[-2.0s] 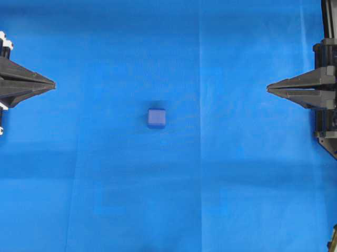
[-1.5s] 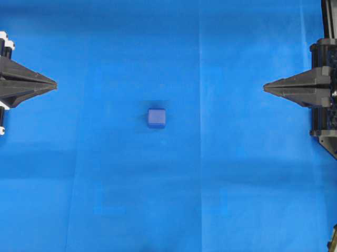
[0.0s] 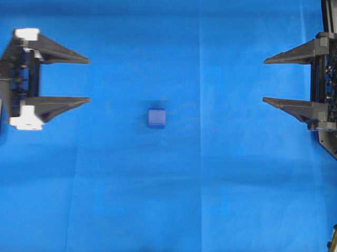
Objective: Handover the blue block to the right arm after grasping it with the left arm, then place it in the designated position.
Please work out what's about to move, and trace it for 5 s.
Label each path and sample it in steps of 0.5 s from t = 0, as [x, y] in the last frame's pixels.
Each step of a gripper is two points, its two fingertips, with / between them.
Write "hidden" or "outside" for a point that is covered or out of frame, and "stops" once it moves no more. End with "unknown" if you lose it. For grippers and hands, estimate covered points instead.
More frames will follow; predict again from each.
robot's left gripper: [89, 56]/[87, 104] [153, 57]/[153, 104] [182, 59]/[184, 105] [182, 68]/[184, 111] [178, 86]/[179, 127] [178, 89]/[178, 130] [178, 89]/[178, 130] [178, 89]/[178, 130] [173, 94]/[174, 133] [168, 100]/[169, 136] [164, 105]/[165, 138]

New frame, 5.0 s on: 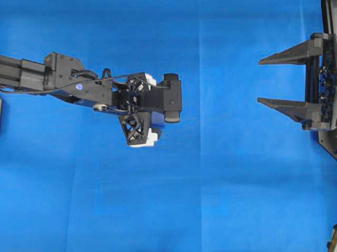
blue block: [156, 119] [156, 119] [156, 119] [155, 116] [155, 110] [155, 102] [155, 98] [156, 97] [158, 96] [152, 90] [141, 85]
robot's left gripper: [164, 105]/[166, 138] [163, 107]/[164, 139] [161, 115]/[161, 133] [160, 113]/[160, 132] [162, 103]/[162, 125] [163, 93]/[163, 116] [163, 90]/[163, 114] [164, 90]/[164, 114] [164, 89]/[164, 113] [165, 83]/[165, 108] [146, 74]/[145, 100]

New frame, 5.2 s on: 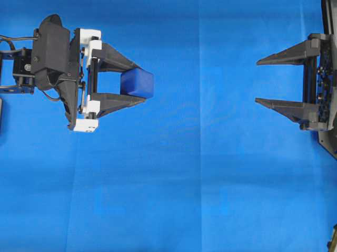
robot's right gripper: [261, 106]/[260, 58] [260, 106]/[260, 56] [258, 111]/[262, 61] [256, 109]/[263, 72] [256, 109]/[263, 78] [256, 109]/[264, 78] [256, 110]/[264, 79] [256, 110]/[264, 79] [250, 110]/[257, 79] [195, 111]/[191, 80] [148, 109]/[136, 79]

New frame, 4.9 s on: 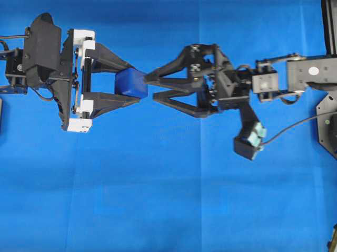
blue block: [131, 83] [131, 84] [131, 86] [131, 86] [131, 89] [156, 90] [187, 90] [217, 90] [220, 89] [224, 88] [226, 88]
robot's left gripper: [140, 74]/[139, 100] [139, 74]/[139, 100] [139, 75]/[139, 101] [139, 76]/[138, 102] [140, 73]/[139, 106] [137, 66]/[136, 113] [124, 66]/[122, 113] [121, 73]/[117, 120] stops
robot's right gripper: [156, 110]/[145, 80] [131, 108]/[117, 78] [129, 104]/[114, 77] [127, 93]/[118, 79] [127, 94]/[118, 79] [136, 99]/[127, 85] [183, 98]/[177, 83] [212, 95]/[207, 80] [211, 104]/[207, 82] [219, 103]/[218, 78] [219, 102]/[218, 77]

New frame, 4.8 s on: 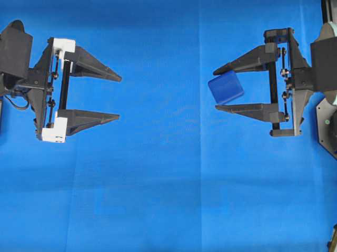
blue block: [226, 88] [226, 87] [226, 87] [225, 87] [226, 88] [221, 89] [211, 91] [198, 95] [175, 105] [156, 113] [153, 115]
robot's right gripper: [219, 103]/[217, 78] [219, 101]/[217, 76] [219, 101]/[217, 76] [218, 101]/[217, 76] [218, 102]/[217, 77] [223, 105]/[223, 82] [223, 105]/[223, 83] [192, 107]/[193, 87] [165, 119]/[166, 102] [150, 124]/[153, 109] [147, 128]/[150, 113]

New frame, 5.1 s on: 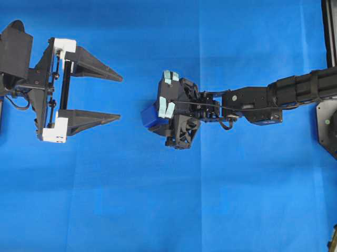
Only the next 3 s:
blue block: [152, 115] [161, 115] stops
robot's right gripper: [146, 128]/[150, 113] [145, 135]/[152, 106] [148, 133]/[155, 105] [173, 124]/[177, 90] [212, 110]/[214, 71] [216, 103]/[217, 62] [218, 101]/[218, 61]

